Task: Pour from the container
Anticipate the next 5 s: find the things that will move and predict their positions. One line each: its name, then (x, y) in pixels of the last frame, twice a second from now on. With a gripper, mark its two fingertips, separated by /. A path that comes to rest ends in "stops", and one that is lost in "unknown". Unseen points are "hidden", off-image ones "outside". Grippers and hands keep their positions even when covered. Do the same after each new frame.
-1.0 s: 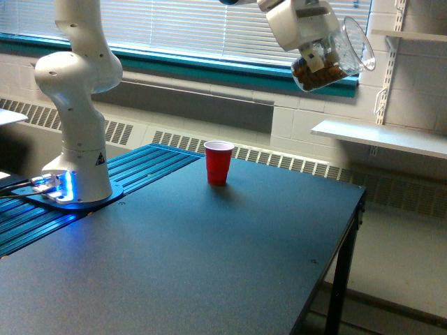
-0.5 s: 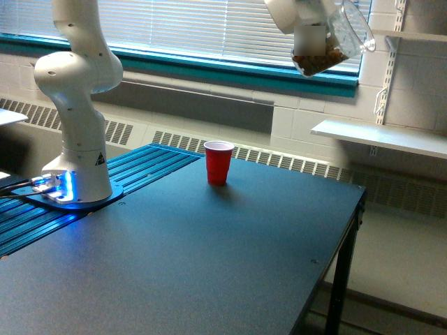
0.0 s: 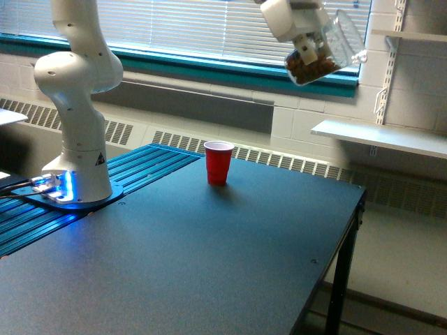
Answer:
clear plastic jar: (325, 50) (309, 59) (294, 68) (279, 75) (267, 77) (254, 78) (242, 84) (237, 87) (233, 89) (228, 91) (223, 93)
brown nuts: (309, 67) (295, 74) (280, 80) (267, 86) (256, 88) (244, 89) (231, 95) (229, 98) (225, 98) (220, 99) (214, 101)
gripper: (318, 63)/(320, 63) (305, 76)/(306, 76) (291, 81)/(292, 81) (276, 85)/(276, 85) (265, 86)/(265, 86) (251, 87)/(251, 87) (238, 93)/(238, 93) (235, 96)/(234, 96) (232, 97)/(231, 97) (224, 96)/(223, 96) (218, 96)/(216, 96)

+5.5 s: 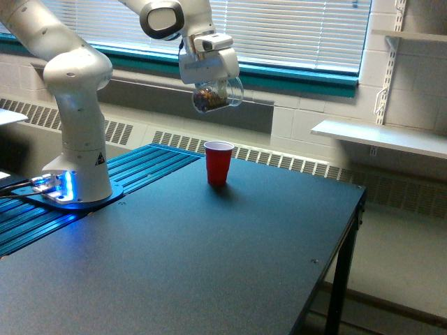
clear plastic jar: (218, 95) (215, 98) (212, 100) (208, 104) (206, 108) (205, 112) (207, 115) (210, 117) stops
brown nuts: (209, 102) (207, 104) (203, 105) (200, 109) (198, 113) (197, 118) (200, 122) (206, 127) (215, 141) (221, 153) hidden
gripper: (216, 100)/(214, 100) (214, 103)/(212, 103) (210, 105)/(208, 105) (206, 108)/(204, 108) (204, 113)/(202, 113) (204, 116)/(201, 116) (206, 119)/(203, 119) (209, 122)/(206, 121) stops

